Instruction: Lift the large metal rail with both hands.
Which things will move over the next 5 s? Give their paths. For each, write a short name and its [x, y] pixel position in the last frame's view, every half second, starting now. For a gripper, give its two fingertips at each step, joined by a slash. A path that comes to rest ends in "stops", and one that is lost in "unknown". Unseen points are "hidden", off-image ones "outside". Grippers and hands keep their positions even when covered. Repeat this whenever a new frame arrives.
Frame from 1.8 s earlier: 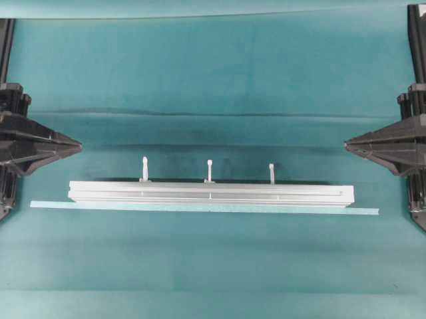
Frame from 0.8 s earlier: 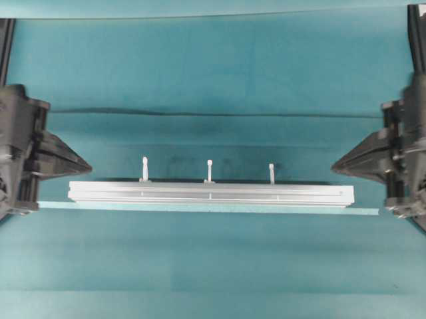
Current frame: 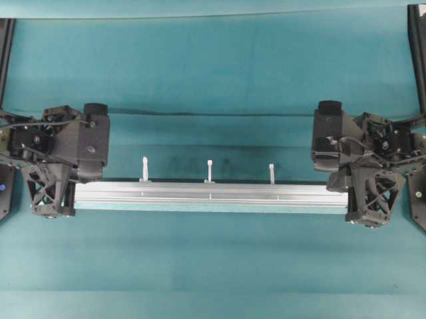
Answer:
large silver metal rail: [211, 194] [211, 194] [211, 194] [211, 194] [211, 194] [211, 194] [211, 194] [211, 194] [212, 193] [215, 183] [218, 173]
left gripper: [97, 171]/[97, 181] [103, 168]/[102, 195] [108, 169]/[107, 207] [113, 171]/[112, 208] [118, 173]/[116, 208] [119, 175]/[118, 208] [120, 176]/[119, 207] [121, 181]/[120, 203] [122, 183]/[121, 200] [116, 172]/[116, 191] [107, 159]/[106, 180]
right gripper: [327, 171]/[326, 188] [326, 169]/[326, 206] [325, 172]/[324, 209] [317, 175]/[315, 211] [309, 178]/[307, 214] [307, 179]/[305, 213] [307, 181]/[306, 212] [307, 185]/[305, 207] [307, 186]/[306, 204] [317, 177]/[316, 196] [332, 168]/[331, 189]

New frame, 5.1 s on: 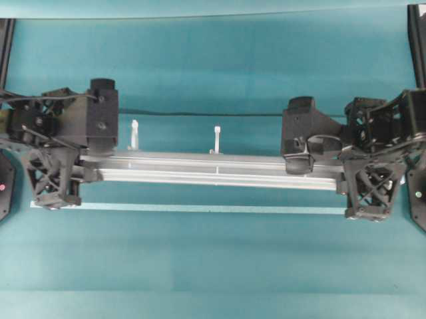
large silver metal rail: [218, 170] [222, 160] [219, 146] [219, 138] [223, 140] [227, 153] [226, 174] [218, 181] [212, 185] [208, 189] [210, 191]
left gripper: [104, 155]/[103, 177] [95, 143]/[94, 169] [80, 129]/[79, 159] [72, 120]/[71, 153] [76, 121]/[74, 153] [92, 135]/[90, 164] [113, 159]/[111, 181] [117, 169]/[116, 188] [118, 176]/[118, 195] [118, 180]/[117, 198] [119, 181]/[118, 199]
right gripper: [337, 165]/[335, 187] [359, 153]/[358, 179] [370, 137]/[368, 167] [377, 130]/[376, 162] [379, 134]/[377, 166] [367, 148]/[365, 176] [343, 169]/[341, 191] [323, 176]/[321, 195] [310, 179]/[309, 197] [305, 181]/[304, 199] [305, 184]/[304, 201]

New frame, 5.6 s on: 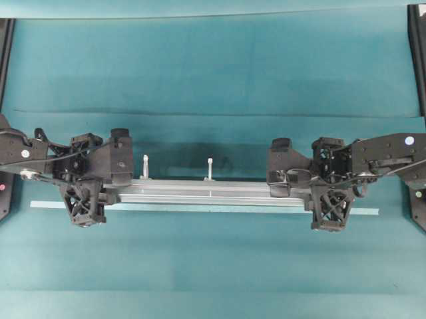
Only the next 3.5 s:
left gripper: [120, 182]/[120, 200] [120, 183]/[120, 201] [120, 183]/[120, 201] [121, 183]/[120, 202] [121, 182]/[120, 202] [118, 179]/[117, 203] [109, 171]/[108, 204] [95, 153]/[92, 193]
right gripper: [305, 186]/[304, 203] [305, 187]/[304, 204] [306, 187]/[304, 205] [309, 185]/[307, 208] [312, 181]/[311, 212] [313, 175]/[311, 211] [308, 166]/[306, 203] [325, 151]/[324, 188]

